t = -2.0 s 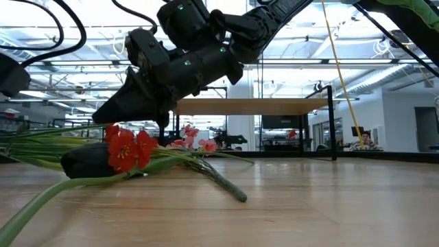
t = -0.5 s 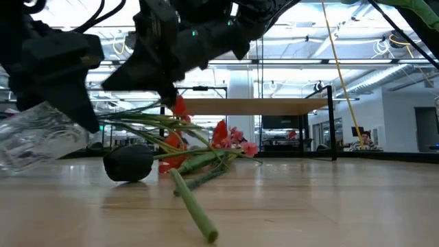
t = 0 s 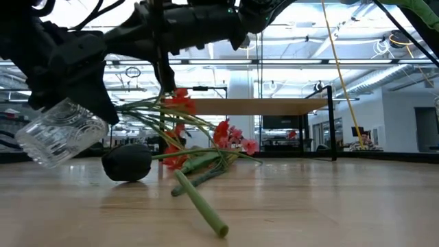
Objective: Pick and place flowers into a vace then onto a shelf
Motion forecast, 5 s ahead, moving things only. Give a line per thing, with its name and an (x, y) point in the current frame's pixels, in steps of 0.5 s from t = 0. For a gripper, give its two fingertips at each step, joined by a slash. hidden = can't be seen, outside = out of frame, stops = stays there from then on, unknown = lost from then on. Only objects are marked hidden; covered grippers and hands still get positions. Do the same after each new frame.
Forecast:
red flower bunch: (154, 127) (141, 113) (130, 108) (130, 102) (133, 99) (136, 98) (140, 98) (137, 91) (129, 75) (129, 65) (133, 65)
clear glass vase: (64, 131) (78, 121) (69, 128) (79, 123) (89, 119) (97, 115) (105, 111) (111, 118) (114, 130) (119, 135) (123, 135)
robot's left gripper: (100, 133)/(118, 124) (103, 120)/(124, 110) (89, 124)/(110, 113) (96, 117)/(115, 103) (113, 115)/(132, 101) (127, 107)/(144, 92) (127, 108)/(145, 92) (133, 113)/(150, 98) (133, 122)/(152, 115) (136, 138)/(156, 139) (151, 126)/(171, 118)
robot's right gripper: (99, 62)/(99, 65) (93, 44)/(96, 54) (98, 49)/(101, 60) (139, 88)/(140, 96) (137, 76)/(138, 90) (131, 66)/(132, 81) (132, 82)/(135, 96) (135, 77)/(137, 88) (124, 83)/(124, 84) (122, 91)/(122, 92) (126, 97)/(126, 97)

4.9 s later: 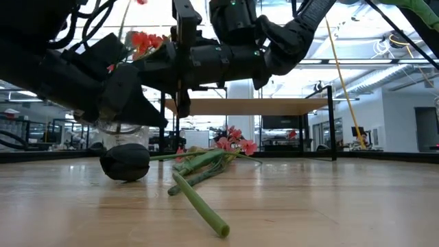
red flower bunch: (132, 65) (136, 65) (140, 68) (139, 69) (142, 70) (141, 71) (141, 72) (140, 71) (138, 69) (136, 67) (135, 66)
clear glass vase: (122, 136) (128, 130) (132, 132) (123, 134) (124, 135) (125, 135) (125, 135) (122, 135) (119, 134) stops
robot's left gripper: (148, 129)/(168, 125) (155, 126)/(180, 107) (161, 139)/(188, 105) (158, 125)/(181, 96) (159, 124)/(177, 97) (157, 111)/(173, 94) (157, 111)/(171, 85) (156, 113)/(171, 85) (142, 106)/(151, 74) (100, 117)/(106, 84) (62, 92)/(57, 29)
robot's right gripper: (125, 98)/(125, 98) (128, 97)/(128, 97) (131, 98)/(131, 98) (130, 95)/(130, 95) (133, 102)/(133, 102) (133, 102)/(133, 102) (131, 91)/(132, 96) (127, 81)/(134, 109) (140, 93)/(144, 120) (147, 88)/(152, 117) (194, 65)/(193, 100)

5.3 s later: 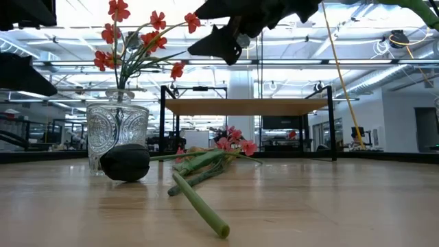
black tulip: (161, 160) (161, 160) (161, 160) (161, 160) (161, 160) (170, 160) (179, 160) (184, 160) (184, 160) (205, 154) (216, 86)
tulip with thick light green stem and leaf: (194, 179) (194, 179) (194, 179) (194, 179) (194, 179) (205, 182) (217, 185) (224, 187) (228, 185) (238, 184) (235, 187)
robot's left gripper: (54, 93)/(53, 27) (22, 88)/(12, 6) (27, 86)/(26, 5) (35, 84)/(39, 7) (36, 82)/(39, 4) (35, 82)/(38, 4) (30, 83)/(30, 3) (33, 85)/(28, 8) (33, 88)/(29, 13) (33, 89)/(29, 14) (35, 93)/(32, 23)
robot's right gripper: (192, 33)/(187, 64) (180, 41)/(187, 68) (210, 93)/(193, 107) (166, 122)/(157, 136) (167, 159)/(159, 165) (167, 181)/(166, 182) (162, 159)/(162, 159) (167, 140)/(167, 142) (155, 157)/(154, 164) (159, 190)/(159, 191) (146, 89)/(146, 89)

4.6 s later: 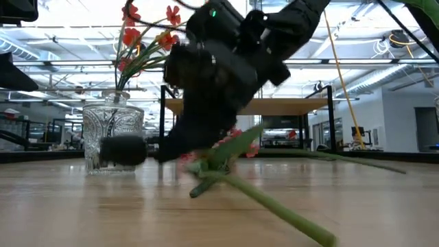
red flower bunch: (139, 68) (132, 75) (145, 70) stops
black tulip: (216, 152) (216, 70) (206, 10) (176, 11) (145, 12) (134, 12) (127, 11) (122, 11) (123, 12) (124, 13) (121, 20)
tulip with thick light green stem and leaf: (241, 184) (233, 188) stops
robot's left gripper: (34, 90)/(31, 16) (34, 94)/(31, 25) (42, 94)/(35, 29) (49, 93)/(51, 26) (39, 86)/(41, 9) (40, 87)/(44, 11) (43, 91)/(48, 20) (43, 92)/(48, 21) (39, 94)/(45, 23) outside outside
robot's right gripper: (154, 175)/(155, 176) (148, 78)/(149, 78) outside outside outside outside outside outside outside outside outside

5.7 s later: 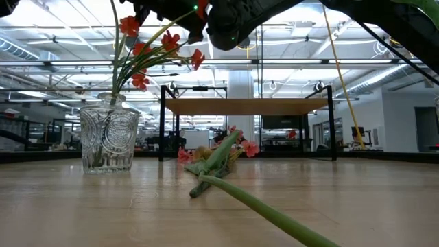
red flower bunch: (148, 69) (148, 69) (148, 69) (149, 70) (153, 76) (158, 83) (157, 81) (156, 78) (159, 76) (167, 72) (173, 69)
clear glass vase: (109, 136) (109, 136) (109, 136) (109, 136) (127, 135) (152, 133) (148, 134) stops
black tulip: (117, 31) (117, 34) (112, 37) (109, 42) (115, 52) (129, 62) (133, 58) (133, 53) (130, 52) stops
robot's left gripper: outside outside outside (39, 56)/outside (65, 64)/(74, 4) (63, 67)/(72, 7) (63, 68)/(71, 9) (63, 69)/(71, 11) (58, 74)/(66, 17) (59, 76)/(66, 21) (59, 77)/(66, 23)
robot's right gripper: outside outside outside outside (72, 12)/(72, 12) (78, 28)/(78, 28) (79, 15)/(80, 19) outside/(75, 12) outside/(81, 2) outside/(69, 20) outside

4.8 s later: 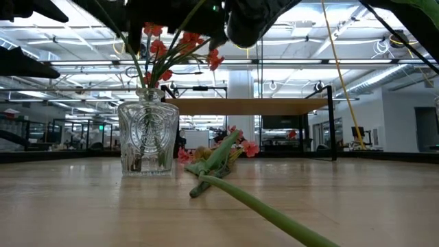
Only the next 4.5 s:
red flower bunch: (171, 70) (174, 69) (174, 69) (173, 70) (168, 73) (166, 74) (166, 74) (166, 73) (162, 73) (159, 73)
robot's left gripper: (59, 76)/(66, 21) (59, 77)/(66, 24) (61, 79)/(69, 28) (66, 84)/(76, 37) (49, 83)/(54, 30) (56, 89)/(66, 41) (58, 90)/(67, 43) (58, 91)/(68, 47) (62, 98)/(75, 61) (58, 102)/(72, 65)
robot's right gripper: outside/(71, 10) outside outside outside/(174, 7) (185, 73)/(191, 93) (172, 78)/(181, 101) (174, 86)/(181, 103) (177, 89)/(181, 107) (155, 90)/(162, 109) (148, 101)/(154, 119)

